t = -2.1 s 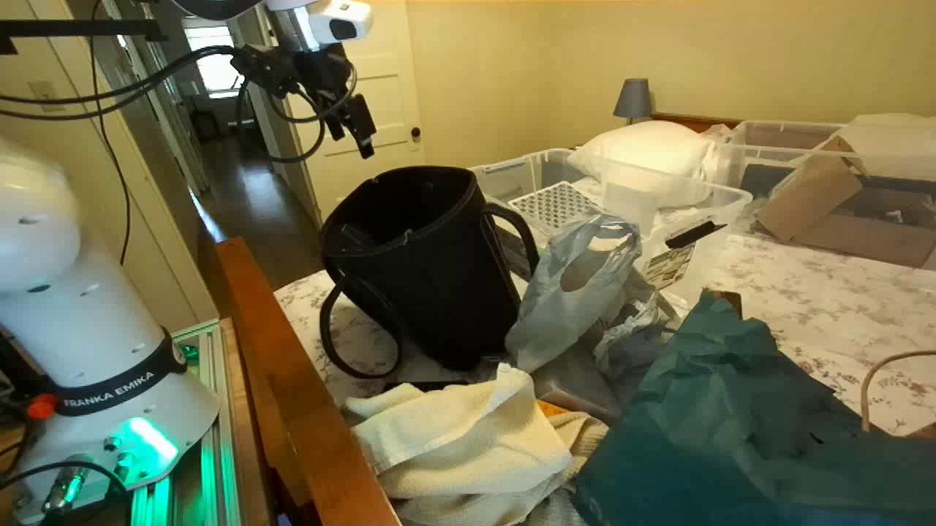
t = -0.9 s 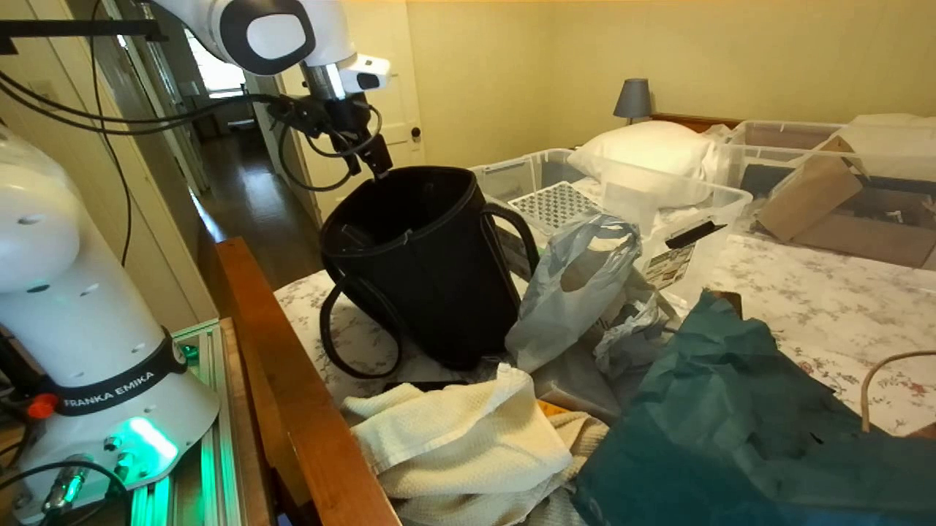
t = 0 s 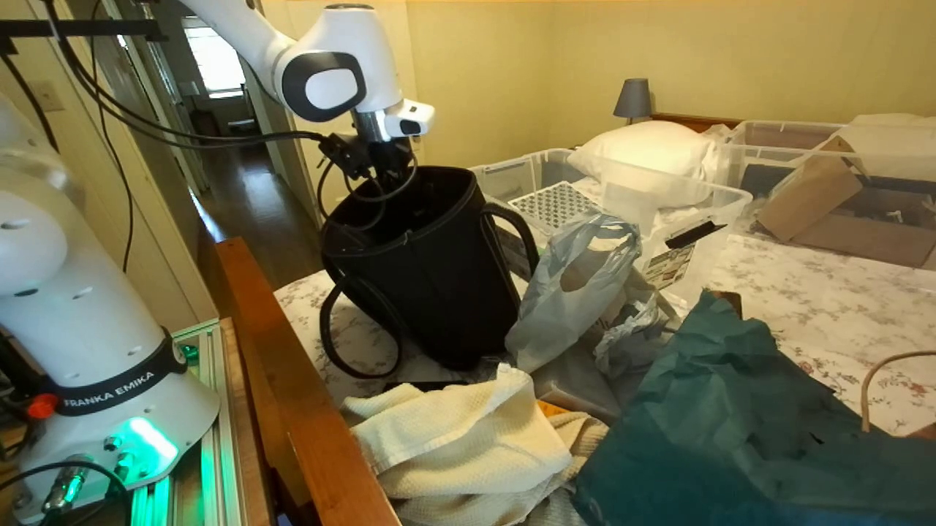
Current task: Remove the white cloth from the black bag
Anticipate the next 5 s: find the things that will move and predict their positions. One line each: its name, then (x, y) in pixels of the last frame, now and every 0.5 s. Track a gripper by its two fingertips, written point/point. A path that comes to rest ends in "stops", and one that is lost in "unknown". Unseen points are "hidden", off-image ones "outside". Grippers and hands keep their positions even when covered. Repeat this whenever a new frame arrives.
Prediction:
gripper: (419, 223)/(398, 206) (420, 223)/(400, 206) (422, 225)/(402, 209) (449, 255)/(426, 240) (468, 272)/(441, 258) (483, 281)/(455, 272) (488, 287)/(460, 280) (488, 301)/(461, 295) (483, 309)/(467, 306) (497, 306)/(474, 300) (507, 311)/(483, 303)

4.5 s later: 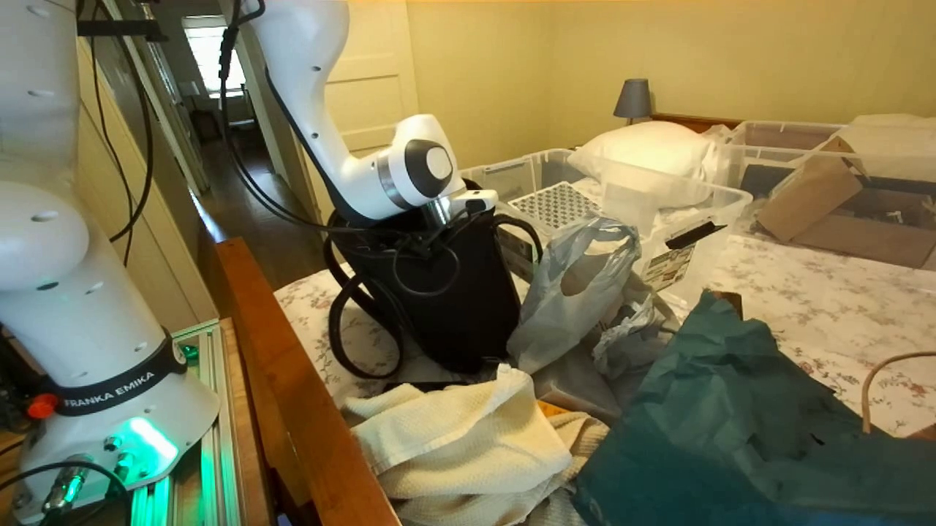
gripper: (497, 306)/(474, 300) (508, 311)/(484, 304) (512, 297)/(486, 296) (511, 289)/(482, 296) (513, 298)/(482, 308) (517, 310)/(484, 325) (521, 317)/(502, 327) (515, 319)/(507, 322) (500, 314)/(496, 315) (484, 308)/(482, 308) (476, 295)/(473, 295)

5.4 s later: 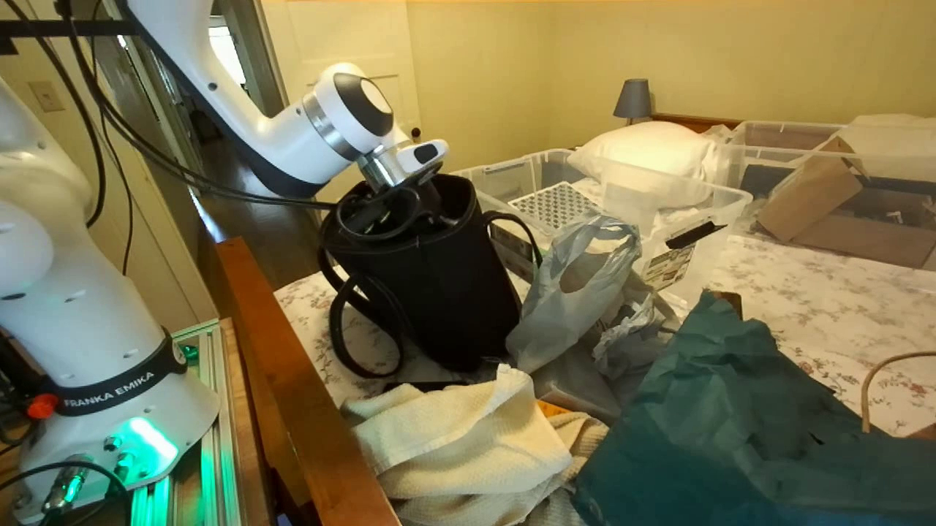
gripper: (469, 280)/(466, 280) (456, 261)/(454, 262) (456, 242)/(453, 243) (452, 235)/(449, 236) (442, 258)/(439, 259) (439, 269)/(436, 271) (445, 266)/(432, 272) (439, 269)/(439, 269) (448, 273)/(447, 273) (459, 264)/(459, 264) (459, 264)/(459, 264)

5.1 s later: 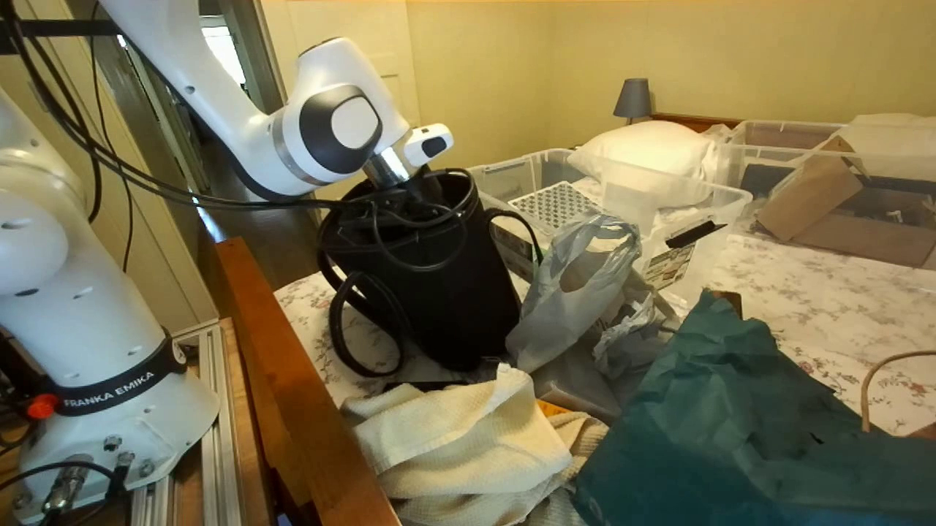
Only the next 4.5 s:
white cloth: hidden hidden hidden (465, 227) (461, 205) (470, 189) (488, 254) (484, 361) (474, 361) (474, 361)
gripper: (461, 261)/(460, 261) (477, 227)/(476, 227) (486, 220)/(486, 220) (479, 206)/(479, 206) (461, 197)/(461, 197) (474, 149)/(474, 149) (496, 179)/(495, 179) (505, 239)/(490, 237) (505, 246)/(476, 244) (504, 211)/(468, 216)

